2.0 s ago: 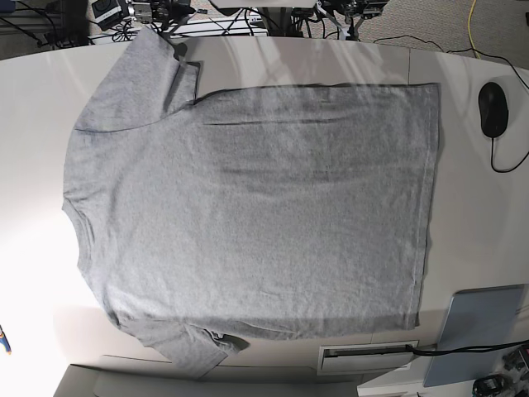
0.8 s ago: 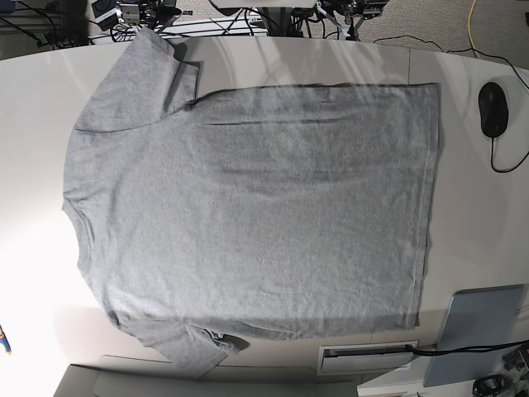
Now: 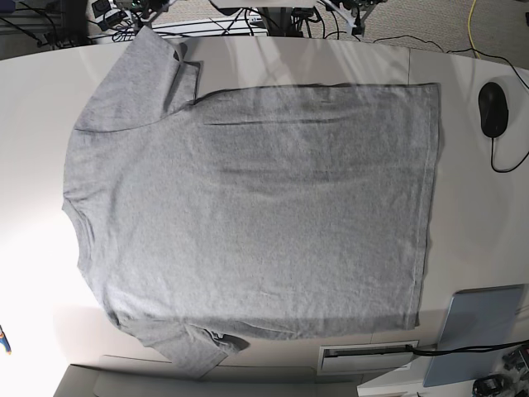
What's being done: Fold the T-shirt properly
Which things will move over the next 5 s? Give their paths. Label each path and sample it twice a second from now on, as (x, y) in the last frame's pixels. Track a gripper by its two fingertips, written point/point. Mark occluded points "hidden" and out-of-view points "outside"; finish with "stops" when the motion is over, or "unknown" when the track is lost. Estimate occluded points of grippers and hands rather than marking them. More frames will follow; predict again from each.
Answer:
grey T-shirt: (246, 207) (246, 207) (246, 207) (246, 207) (246, 207) (246, 207) (246, 207) (246, 208) (246, 208) (246, 198) (245, 185)
robot's left gripper: (345, 7)/(331, 7) outside (410, 36)/(394, 24) (406, 93)/(390, 74) (427, 111)/(412, 91) (423, 112)/(415, 102) (417, 103)/(416, 101) (417, 103)/(416, 102) (416, 103)/(415, 101) (424, 88)/(422, 87) (424, 53)/(422, 51)
robot's right gripper: outside outside (94, 11)/(85, 18) (67, 71)/(57, 80) (73, 71)/(55, 87) (67, 86)/(51, 105) (87, 71)/(78, 92) (102, 77)/(98, 96) (115, 98)/(115, 101) (100, 85)/(99, 87) (84, 50)/(84, 52)

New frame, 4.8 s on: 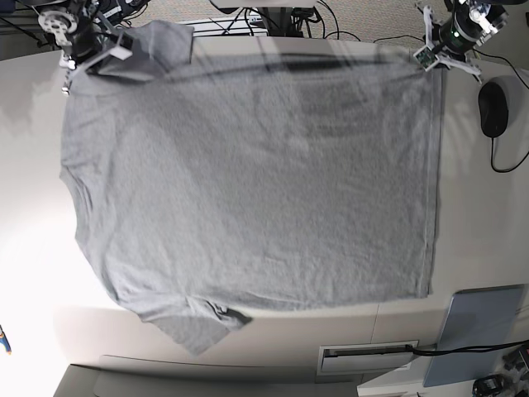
grey T-shirt: (246, 182) (244, 189) (242, 197) (241, 202) (241, 204) (241, 206) (241, 208) (241, 210) stops
robot's left gripper: (425, 63)/(424, 61) (423, 53)/(422, 52) (425, 102)/(423, 101) (423, 134)/(421, 132) (422, 141)/(420, 139) (422, 158)/(420, 156) (424, 177)/(422, 175) stops
robot's right gripper: (88, 68)/(87, 70) (77, 54)/(76, 55) (70, 120)/(69, 122) (77, 148)/(76, 150) (85, 164)/(84, 165) (84, 167)/(83, 168) (82, 167)/(80, 169) (78, 170)/(77, 171) (78, 183)/(77, 184) (79, 193)/(78, 194) (85, 192)/(83, 193)

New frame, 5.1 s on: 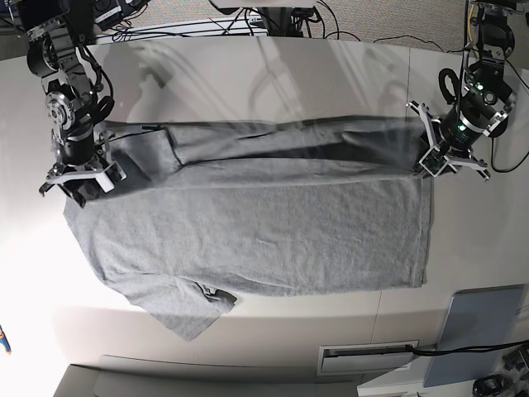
grey T-shirt: (242, 213) (243, 213) (245, 197) (247, 179) (256, 170) (252, 163) (245, 138) (243, 132) stops
robot's left gripper: (424, 178)/(421, 174) (420, 178)/(419, 177) (397, 148)/(396, 148) (404, 95)/(403, 95) (400, 77)/(399, 76) (400, 78)/(399, 78) (403, 56)/(402, 55) (434, 115)/(420, 108) (455, 189)/(437, 187) (453, 205)/(438, 206) (434, 211)/(427, 212)
robot's right gripper: (88, 192)/(78, 200) (74, 185)/(71, 186) (87, 145)/(87, 145) (76, 98)/(76, 98) (75, 126)/(75, 126) (72, 112)/(71, 112) (65, 71)/(65, 72) (37, 115)/(36, 116) (56, 177)/(33, 179) (120, 179)/(96, 184) (117, 181)/(93, 186)

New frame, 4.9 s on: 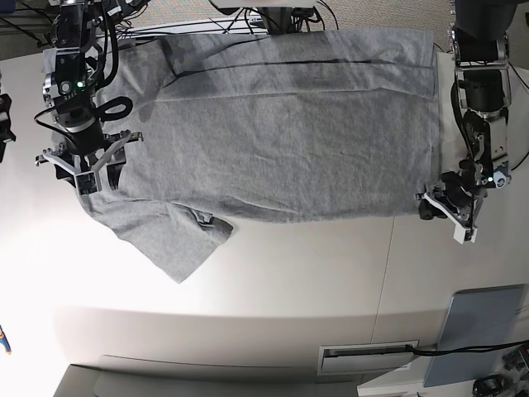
grey T-shirt: (243, 132) (243, 132) (243, 132) (243, 132) (242, 132) (243, 120) (244, 99) (245, 90) (245, 86) stops
robot's left gripper: (439, 213)/(424, 214) (427, 209)/(425, 209) (427, 208)/(425, 208) (427, 208)/(425, 208) (421, 208)/(419, 208) (440, 185)/(439, 185) (442, 142)/(441, 142) (441, 128)/(439, 127) (441, 128)/(439, 127) (440, 121)/(438, 120) (451, 125)/(449, 124)
robot's right gripper: (118, 179)/(94, 185) (126, 208)/(104, 212) (121, 241)/(102, 243) (132, 229)/(114, 231) (118, 228)/(117, 228) (86, 220)/(85, 221) (71, 147)/(70, 147) (69, 98)/(68, 98) (69, 82)/(68, 83) (66, 78)/(65, 79) (72, 80)/(61, 86)

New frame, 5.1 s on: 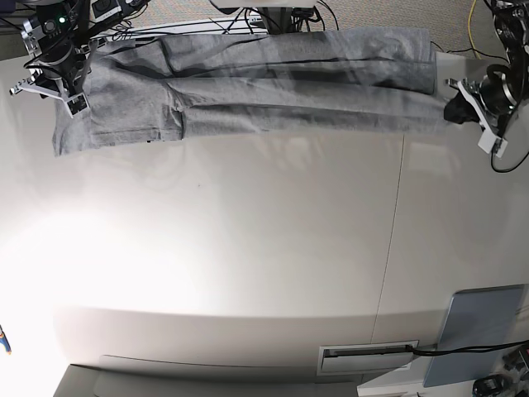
grey T-shirt: (246, 84) (248, 84) (249, 84) (249, 84) (249, 84) (249, 84) (249, 84) (249, 84) (246, 86) (241, 89) (223, 89)
robot's left gripper: (451, 120)/(450, 119) (460, 103)/(449, 100) (460, 92)/(447, 92) (448, 96)/(438, 97) (432, 89)/(423, 90) (454, 97)/(443, 97) (437, 89)/(428, 89) (426, 95)/(419, 96) (446, 106)/(444, 106) (416, 111)/(413, 110) (302, 99)/(299, 98)
robot's right gripper: (72, 80)/(61, 86) (72, 81)/(61, 87) (74, 84)/(62, 90) (75, 86)/(64, 93) (75, 86)/(63, 93) (75, 86)/(64, 93) (75, 86)/(63, 92) (75, 86)/(63, 92) (72, 90)/(60, 95) stops

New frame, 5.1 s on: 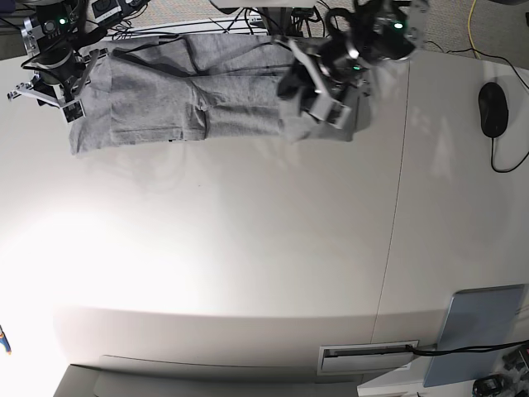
grey T-shirt: (218, 89) (207, 89) stops
robot's left gripper: (288, 99)/(284, 97) (243, 105)/(235, 101) (258, 118)/(235, 98) (280, 97)/(259, 78) (224, 62)/(213, 36) (283, 111)/(263, 90) (252, 74)/(250, 70) (231, 76)/(223, 57) (273, 124)/(261, 106) (282, 128)/(270, 111) (282, 127)/(270, 110)
robot's right gripper: (73, 93)/(61, 98) (72, 94)/(60, 99) (72, 94)/(60, 99) (71, 93)/(60, 98) (71, 92)/(59, 97) (71, 92)/(60, 97) (71, 92)/(60, 97) (71, 92)/(60, 97) (67, 97)/(54, 104) (72, 92)/(49, 95) (92, 106)/(76, 104)

